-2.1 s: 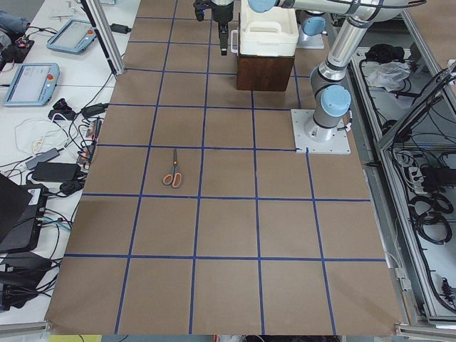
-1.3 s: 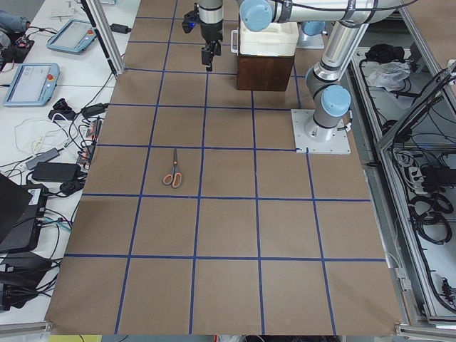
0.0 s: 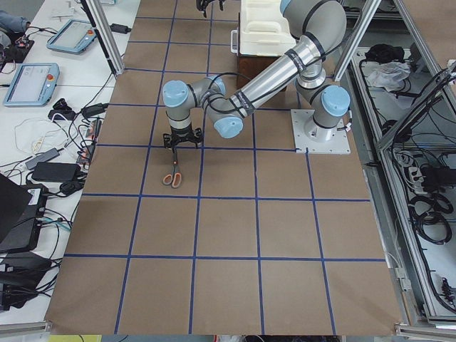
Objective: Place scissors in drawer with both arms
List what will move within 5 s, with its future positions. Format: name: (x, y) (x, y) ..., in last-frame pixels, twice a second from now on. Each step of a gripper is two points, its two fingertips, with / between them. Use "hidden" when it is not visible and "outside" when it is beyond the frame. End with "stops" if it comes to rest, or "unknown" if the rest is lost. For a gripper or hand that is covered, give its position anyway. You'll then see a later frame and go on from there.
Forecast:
robot's left gripper: (176, 150)/(197, 146) (173, 157)/(193, 153) (172, 160)/(193, 161) (168, 164)/(184, 168) (167, 165)/(184, 170) (168, 168)/(185, 169) (169, 169)/(185, 169) (170, 171)/(180, 171) (171, 171)/(178, 172) (170, 170)/(177, 171) (169, 167)/(177, 168)
robot's right gripper: (206, 17)/(221, 10) (207, 34)/(223, 28) (210, 46)/(226, 40) (212, 48)/(228, 43) (216, 48)/(231, 42) (218, 48)/(233, 42) (219, 48)/(234, 42) (219, 50)/(234, 44) (220, 52)/(235, 45) (221, 53)/(235, 46) (213, 53)/(228, 47)

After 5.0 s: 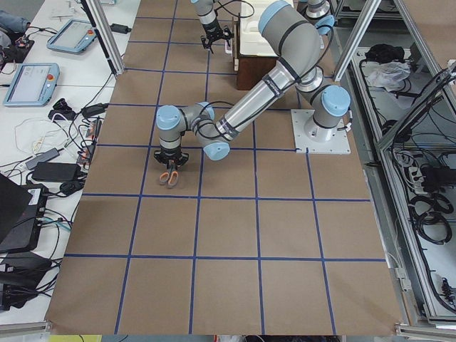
orange-handled scissors: (170, 170) (172, 159) (175, 146) (179, 126) (183, 106) (190, 86) (197, 70) (202, 58) stops
wooden drawer with white handle: (252, 46) (247, 46) (242, 46) (238, 46) (234, 46) (231, 46) (227, 46) (223, 46) stops
robot's left gripper: (169, 167)/(177, 167) (171, 159)/(178, 160) (174, 147)/(181, 148) (177, 130)/(184, 130) (181, 110)/(188, 110) (188, 86)/(195, 86) (197, 69)/(205, 69) (201, 58)/(208, 59) (202, 63)/(209, 63) stops
robot's right gripper: (213, 53)/(228, 47) (208, 52)/(224, 46) (205, 52)/(220, 46) (201, 52)/(216, 46) (198, 51)/(213, 45) (195, 51)/(210, 46) (192, 50)/(207, 45) (189, 51)/(204, 45) (187, 51)/(203, 45) (184, 52)/(199, 47) (183, 45)/(199, 40)

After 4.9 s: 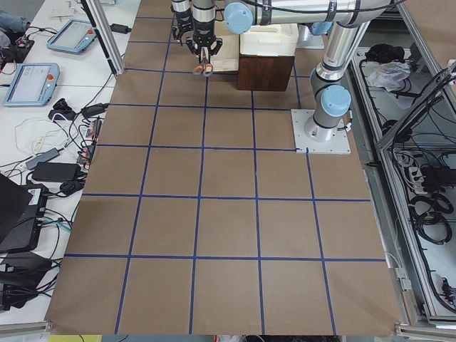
orange-handled scissors: (204, 61) (204, 61) (204, 52) (206, 47) (207, 44) (209, 42) (213, 40) (218, 41) (222, 42) stops
robot's left gripper: (201, 63)/(209, 63) (201, 63)/(209, 63) (202, 54)/(209, 54) (203, 46)/(210, 46) (207, 46)/(213, 45) (206, 43)/(212, 43) (210, 41)/(217, 40) (215, 41)/(222, 40) (220, 44)/(226, 43) (221, 45)/(227, 44) (222, 47)/(228, 46)
robot's right gripper: (183, 47)/(199, 42) (183, 25)/(198, 20) outside outside outside stops

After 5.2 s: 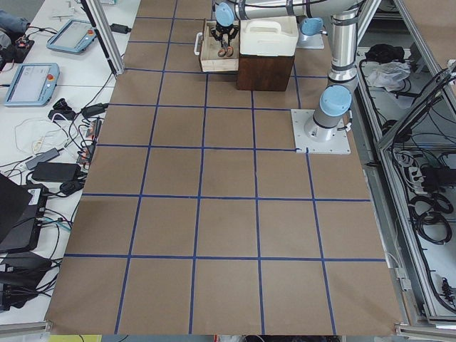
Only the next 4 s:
robot's left gripper: (223, 47)/(228, 46) (223, 48)/(229, 47) (223, 48)/(229, 47) (222, 47)/(230, 46) (217, 39)/(226, 38) (205, 36)/(215, 35) (202, 49)/(213, 45) (206, 57)/(220, 46) (211, 59)/(216, 44)

